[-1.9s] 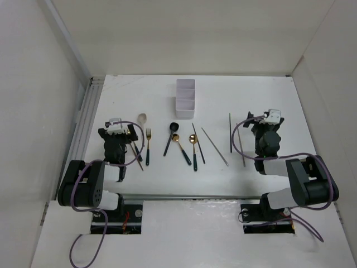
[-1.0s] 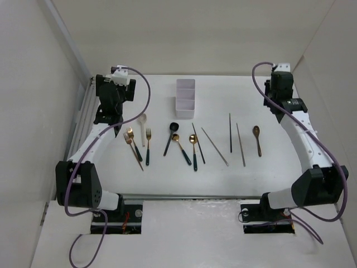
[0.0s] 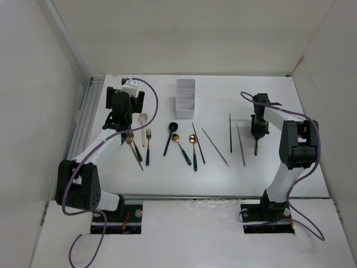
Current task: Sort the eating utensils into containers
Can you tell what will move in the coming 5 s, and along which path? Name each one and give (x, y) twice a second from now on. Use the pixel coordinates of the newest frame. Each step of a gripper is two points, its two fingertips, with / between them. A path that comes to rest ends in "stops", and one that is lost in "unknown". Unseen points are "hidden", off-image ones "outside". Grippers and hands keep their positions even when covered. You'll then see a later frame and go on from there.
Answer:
brown wooden spoon: (257, 138) (243, 109) (197, 72) (190, 79) (189, 88) (182, 96) (180, 98) stops
silver chopstick: (240, 145) (240, 145) (240, 145) (240, 145) (240, 145) (240, 145) (240, 145) (240, 145) (241, 143) (248, 113) (213, 82)
robot's left gripper: (114, 97)/(135, 100) (112, 96)/(133, 99) (111, 97)/(133, 98) (111, 98)/(132, 100) (109, 98)/(130, 100) (110, 98)/(131, 99) (111, 98)/(132, 99) (118, 100)/(138, 104) (119, 103)/(139, 108) stops
robot's right gripper: (258, 139)/(258, 139) (244, 108)/(244, 108) (193, 77)/(193, 77) (190, 79)/(190, 79) (188, 88)/(193, 88) (201, 75)/(215, 76) (236, 132)/(244, 133) (240, 145)/(246, 145) (242, 140)/(242, 140) (251, 109)/(251, 109) (204, 58)/(204, 58)

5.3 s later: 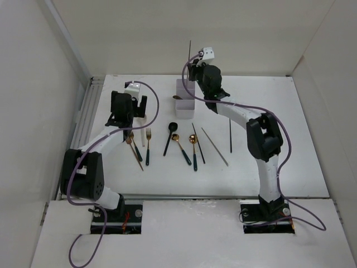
silver chopstick: (189, 60) (191, 68) (195, 78) (199, 85) (199, 85) (199, 85) (199, 85) (199, 85) hidden hidden (199, 85)
black chopstick: (230, 133) (230, 133) (230, 133) (230, 133) (230, 133) (234, 127) (232, 108) (201, 58) hidden hidden (199, 84)
robot's right gripper: (189, 64)/(189, 64) (189, 67)/(189, 67) (191, 79)/(203, 77) (228, 90)/(237, 91) (227, 128)/(234, 128) (231, 128)/(231, 128) (239, 96)/(239, 96) (200, 56)/(200, 56) (193, 59)/(193, 59) (190, 71)/(193, 71) (193, 57)/(210, 55)

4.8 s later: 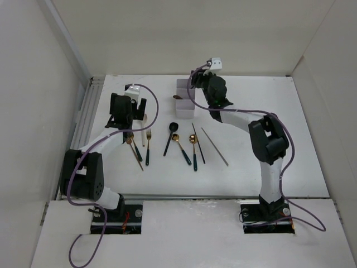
silver chopstick: (215, 146) (215, 146) (215, 146) (214, 147) (209, 115) (199, 89) (192, 72) (191, 71) (196, 79) hidden (197, 80)
robot's left gripper: (118, 105)/(138, 109) (118, 105)/(138, 109) (123, 107)/(143, 112) (122, 109)/(142, 114) (133, 106)/(151, 111) (149, 106)/(164, 114) (151, 105)/(165, 115) (148, 103)/(163, 112) (148, 103)/(163, 112) (146, 107)/(161, 118) (144, 111)/(160, 121)
robot's right gripper: (192, 70)/(200, 69) (198, 79)/(215, 74) (212, 142)/(219, 139) (211, 141)/(211, 141) (207, 107)/(207, 107) (188, 64)/(188, 64) (187, 56)/(187, 56) (190, 72)/(192, 72) (194, 54)/(207, 54) (196, 108)/(200, 106) (198, 146)/(200, 145)

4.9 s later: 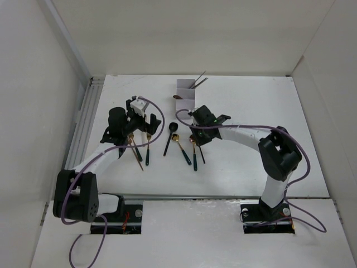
black chopstick: (199, 143) (199, 143) (200, 136) (210, 118) (196, 61) (188, 55) (190, 59) hidden (198, 83) stops
robot's left gripper: (145, 110)/(161, 121) (143, 110)/(160, 120) (141, 109)/(158, 119) (140, 109)/(158, 119) (139, 111)/(156, 120) (137, 110)/(154, 117) (136, 107)/(153, 114) (135, 107)/(153, 114) (126, 112)/(141, 113) (134, 126)/(147, 133) (164, 125)/(173, 141)
robot's right gripper: (198, 144)/(200, 143) (197, 144)/(200, 143) (198, 138)/(198, 138) (211, 124)/(211, 124) (197, 61)/(197, 61) (188, 53)/(188, 53) (190, 56)/(190, 56) (189, 75)/(194, 74) (180, 62)/(199, 57) (190, 117)/(195, 114) (202, 138)/(208, 136)

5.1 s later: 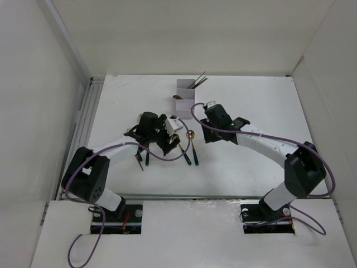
black round spoon: (171, 138) (171, 138) (170, 138) (170, 134) (170, 114) (191, 85) (195, 78) (189, 78) (190, 84) (188, 91) (188, 89)
robot's left gripper: (168, 130)/(176, 146) (166, 133)/(173, 143) (167, 139)/(171, 145) (166, 139)/(167, 140) (168, 116)/(169, 117) (191, 88)/(192, 89) (193, 81)/(194, 82) (188, 81)/(190, 82) (184, 85)/(191, 87) (184, 84)/(193, 88) (177, 71)/(190, 77)
robot's right gripper: (205, 138)/(213, 136) (210, 136)/(218, 134) (214, 137)/(222, 135) (216, 133)/(223, 130) (209, 116)/(216, 113) (213, 106)/(220, 103) (212, 102)/(218, 100) (212, 100)/(218, 97) (212, 100)/(218, 97) (211, 101)/(218, 97) (206, 101)/(215, 98)

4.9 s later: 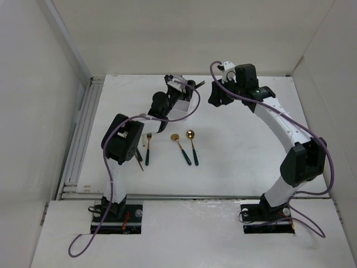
brown wooden spoon: hidden (175, 96) (175, 96) (175, 96) (177, 98) (184, 97) stops
silver chopstick: (197, 87) hidden hidden hidden hidden hidden hidden hidden hidden hidden (207, 84)
black chopstick: (197, 86) hidden hidden hidden hidden hidden hidden hidden hidden hidden (207, 84)
silver chopstick: (196, 85) hidden hidden hidden hidden hidden hidden hidden hidden hidden (206, 83)
black chopstick: (197, 86) hidden hidden hidden hidden hidden hidden hidden hidden hidden (207, 84)
black round spoon: (188, 89) (188, 89) (188, 89) hidden (181, 90) (187, 89) stops
white three-compartment container: (182, 99) (182, 99) (182, 99) (181, 99) (184, 99) (191, 98) stops
robot's left gripper: (183, 76)/(195, 83) (133, 74)/(147, 73) (120, 101)/(133, 99) (120, 102)/(133, 99) (120, 103)/(134, 100) (120, 103)/(135, 101) (121, 104)/(136, 102) (122, 106)/(136, 104) (119, 111)/(134, 108) (121, 116)/(136, 114) (121, 117)/(137, 115)
robot's right gripper: (208, 101)/(216, 97) (191, 107)/(196, 107) (189, 104)/(195, 104) (189, 107)/(191, 107) (195, 105)/(195, 105) (202, 103)/(202, 103) (203, 103)/(206, 104) (198, 95)/(211, 93) (192, 142)/(200, 138) (192, 153)/(195, 152) (196, 149)/(197, 148)

